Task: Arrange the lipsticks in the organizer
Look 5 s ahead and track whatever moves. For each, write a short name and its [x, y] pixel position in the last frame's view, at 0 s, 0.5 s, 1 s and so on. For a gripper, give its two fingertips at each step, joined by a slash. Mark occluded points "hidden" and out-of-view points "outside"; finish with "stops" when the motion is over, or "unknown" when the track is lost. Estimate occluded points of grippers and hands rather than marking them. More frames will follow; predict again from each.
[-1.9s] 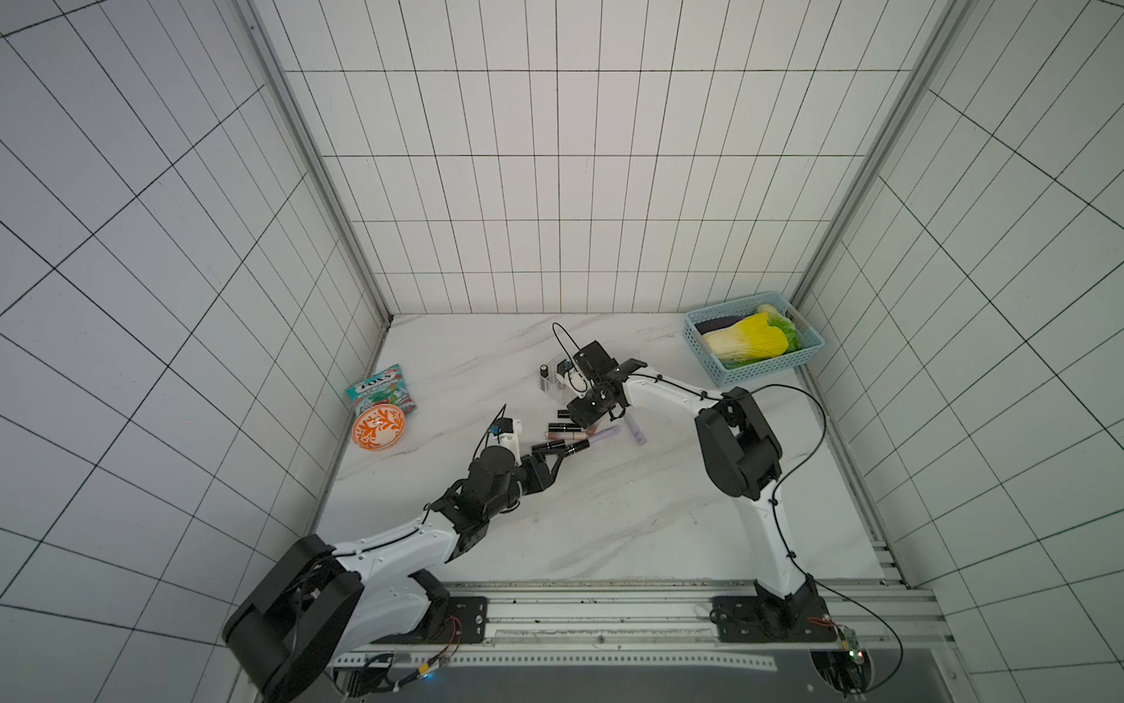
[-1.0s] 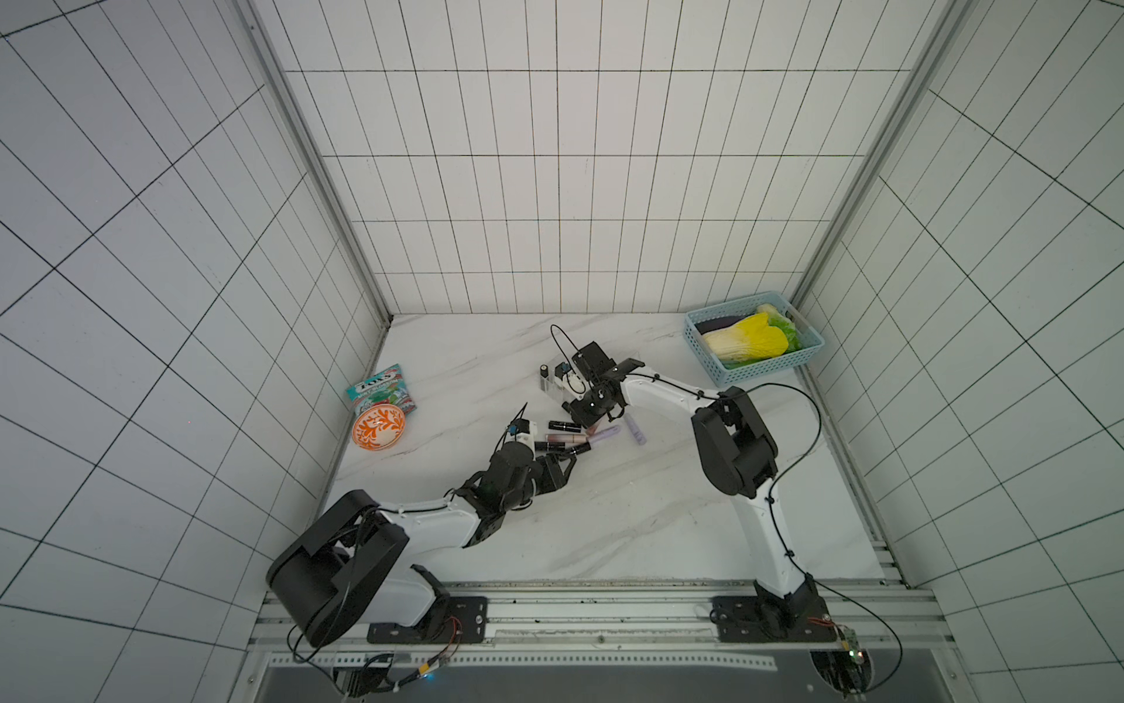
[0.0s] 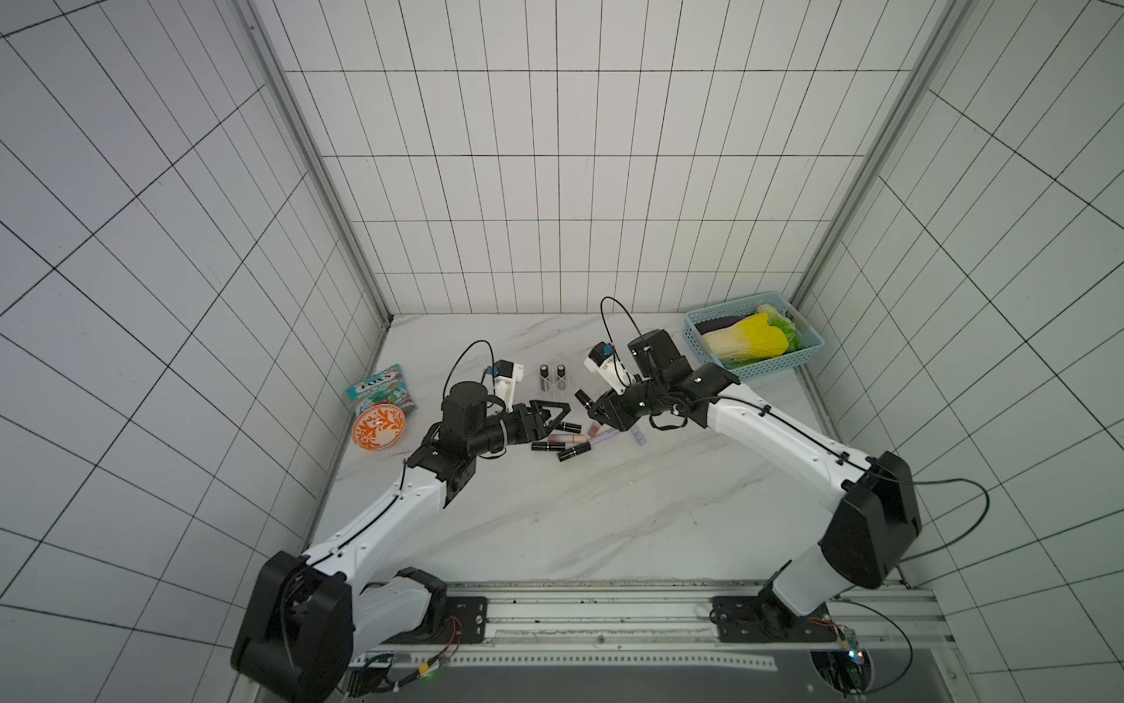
black-capped lip gloss tube: [588, 404] [589, 413] [590, 422] [590, 427] hidden hidden hidden hidden hidden hidden hidden
robot's left gripper: [550, 413]/[567, 409] [570, 414]/[580, 413] [583, 418]/[589, 417] [585, 417]/[588, 417] [576, 352]/[582, 353] stops
robot's right gripper: [590, 413]/[597, 408] [586, 430]/[591, 425] [582, 433]/[587, 428] [580, 434]/[589, 427] [614, 418]/[645, 399] [621, 417]/[656, 399] stops

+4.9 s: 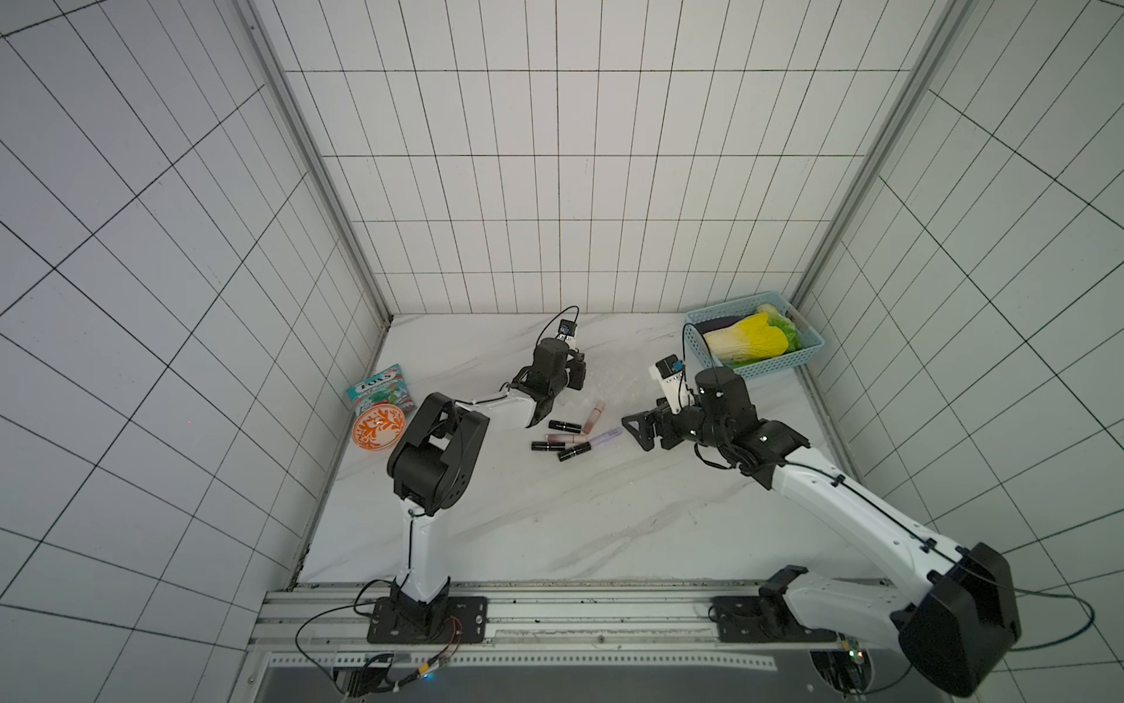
robot's left gripper: [573, 355]/[580, 357] [561, 360]/[589, 367] [554, 352]/[584, 358] [537, 377]/[563, 377] [537, 379]/[559, 378] [555, 375]/[574, 374] [597, 409]/[609, 407] [605, 404]/[616, 403] [605, 394]/[608, 394] stops
robot's right gripper: [624, 420]/[658, 402] [627, 422]/[662, 406] [638, 442]/[662, 433] [632, 445]/[652, 436] [634, 440]/[640, 437] [644, 428]/[651, 425] [617, 427]/[623, 423] [608, 431]/[613, 427] [608, 431]/[613, 427] [611, 427]/[617, 424] [602, 432]/[631, 413]

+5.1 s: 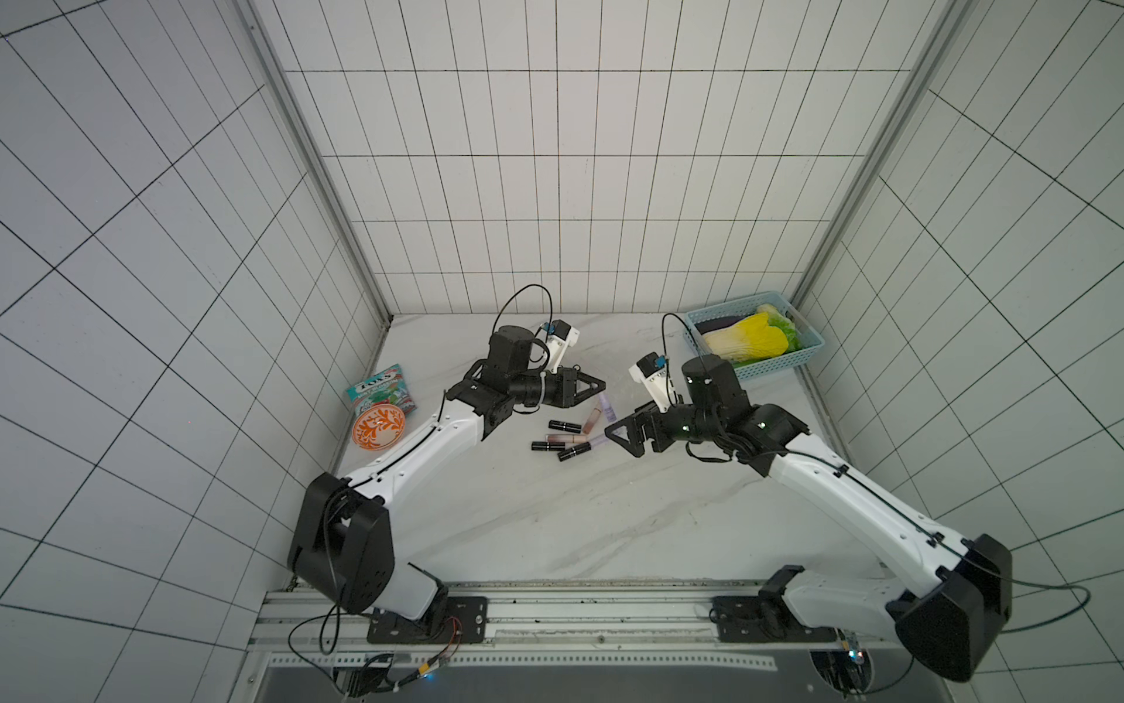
lavender lip gloss tube: [608, 404] [596, 381] [591, 364] [591, 364] [590, 369] stops
robot's left gripper: [599, 386]/[601, 386] [586, 357]/[590, 358] [589, 348]/[592, 349] [588, 351]/[591, 352] [586, 354]/[590, 355] [589, 347]/[610, 355] [493, 379]/[515, 373] [502, 381]/[522, 376] stops
robot's right gripper: [606, 431]/[636, 413] [628, 429]/[662, 417] [640, 433]/[674, 422] [641, 434]/[675, 423] [641, 435]/[674, 425] [635, 436]/[666, 427] [608, 449]/[635, 432] [591, 439]/[617, 419] [594, 453]/[616, 435] [604, 455]/[618, 444] [618, 459]/[625, 454]

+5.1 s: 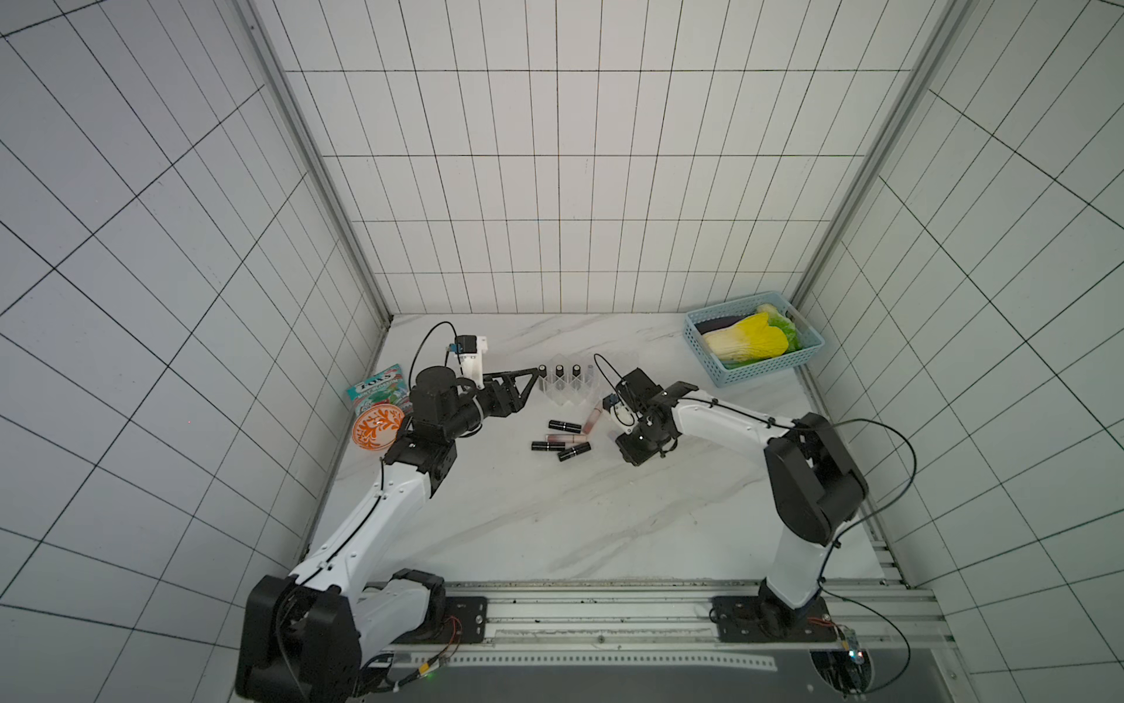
lavender lip gloss tube: [623, 438] [621, 420] [616, 418] [612, 421] [611, 420] [607, 405] [597, 367] [597, 364] [606, 362] hidden hidden
robot's left gripper: [513, 374]/[535, 373] [567, 388]/[580, 391] [591, 404]/[601, 405] [601, 405]/[606, 406] [606, 407]/[611, 408] [609, 403]/[611, 404] [593, 355]/[598, 356] [593, 352]/[598, 354] [603, 346]/[608, 348] [604, 353]/[608, 355] [608, 355]/[627, 364]
robot's right gripper: [626, 459]/[632, 454] [625, 431]/[631, 427] [617, 432]/[623, 428] [611, 434]/[617, 430] [610, 434]/[615, 430] [607, 435]/[624, 422] [637, 419]/[677, 403] [652, 420]/[694, 407] stops

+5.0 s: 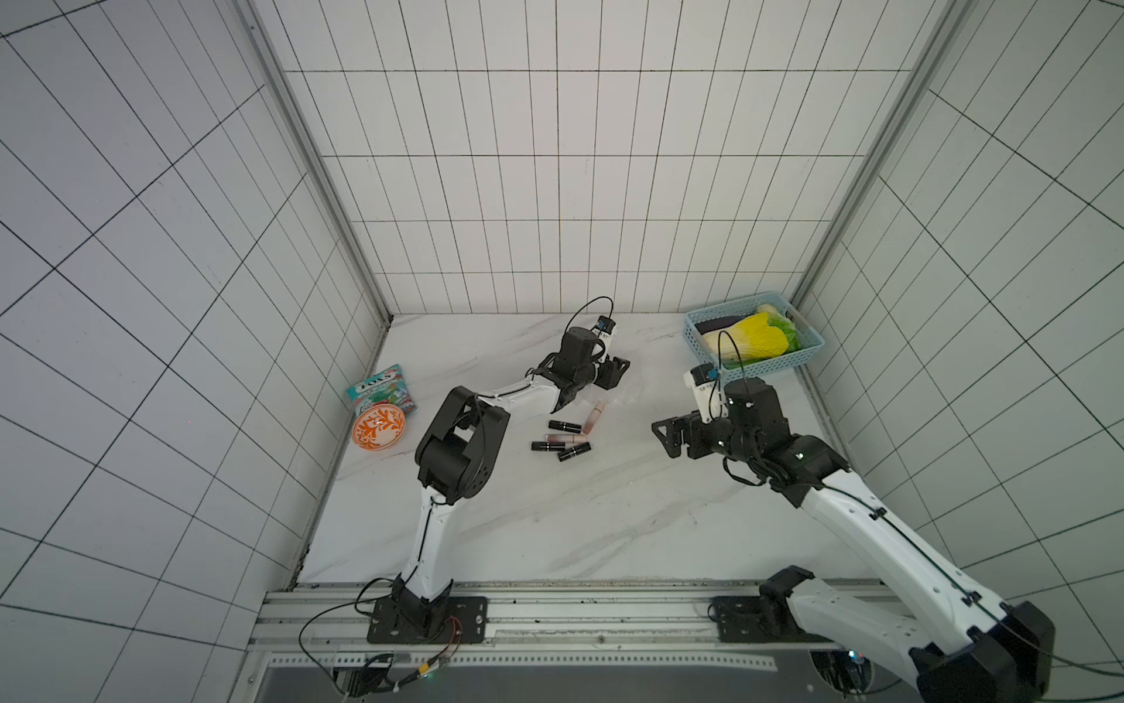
peach-pink lip gloss tube: [592, 418] [592, 418] hidden hidden hidden [618, 434] [644, 457] [669, 480] [693, 501] [696, 509] [660, 477]
robot's left gripper: [608, 355]/[627, 364] [511, 347]/[535, 345] [495, 390]/[516, 384] [489, 386]/[510, 380] [490, 386]/[511, 380] [491, 387]/[512, 381] [493, 387]/[514, 381] [494, 387]/[515, 382] [494, 386]/[515, 380] stops
robot's right gripper: [653, 426]/[692, 415] [620, 427]/[649, 414] [573, 421]/[599, 404] [561, 423]/[586, 405] [567, 427]/[592, 409] [585, 428]/[611, 413] [624, 436]/[661, 422] [625, 472]/[662, 467] [664, 474]/[706, 478] [667, 505]/[707, 521] [641, 472]/[683, 480]

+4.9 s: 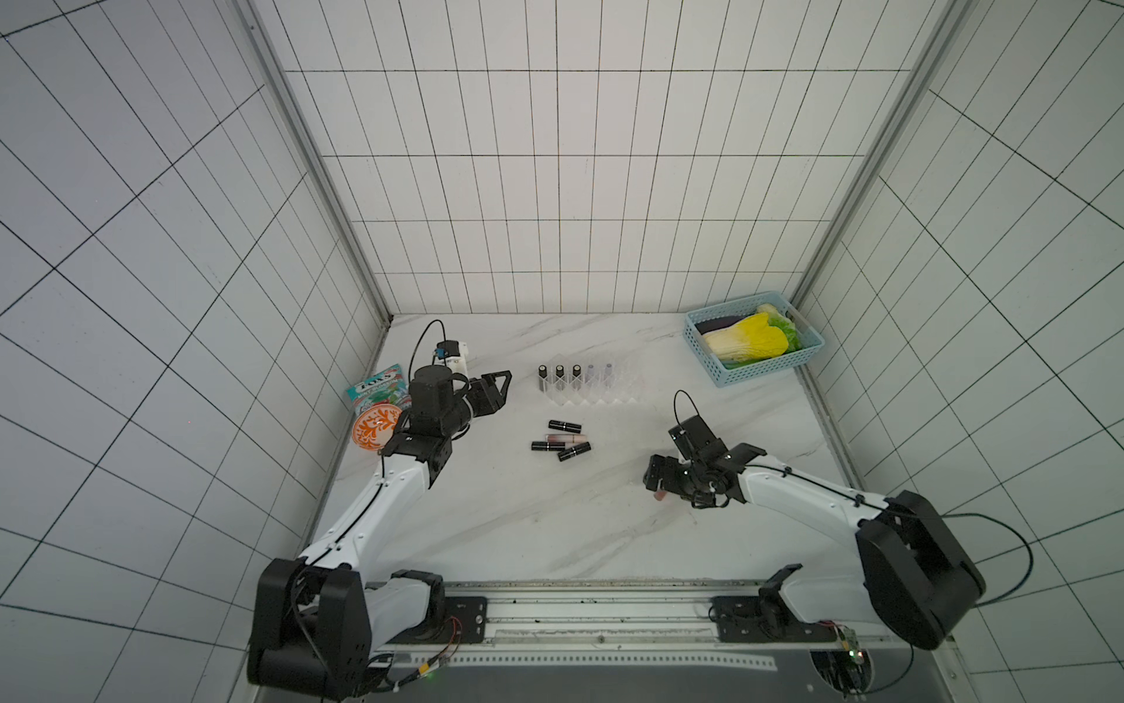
peach-pink lip gloss tube: [667, 483] [630, 457] [607, 447] [615, 453] [623, 462] hidden hidden [645, 469] [645, 476] [647, 447] [632, 433]
robot's left gripper: [487, 381]/[507, 376] [491, 383]/[511, 378] [495, 385]/[515, 380] [498, 386]/[519, 382] [499, 386]/[519, 382] [499, 386]/[519, 382] [498, 386]/[519, 383] [498, 386]/[519, 382] [500, 386]/[520, 383] [525, 377]/[546, 375] [592, 402]/[602, 413]
robot's right gripper: [644, 480]/[685, 492] [620, 430]/[647, 428] [605, 436]/[628, 429] [609, 430]/[641, 416] [629, 479]/[661, 449] [626, 480]/[652, 446] [618, 482]/[637, 454] [625, 484]/[643, 463] [638, 486]/[650, 476] [649, 470]/[657, 466] [625, 443]/[630, 440]

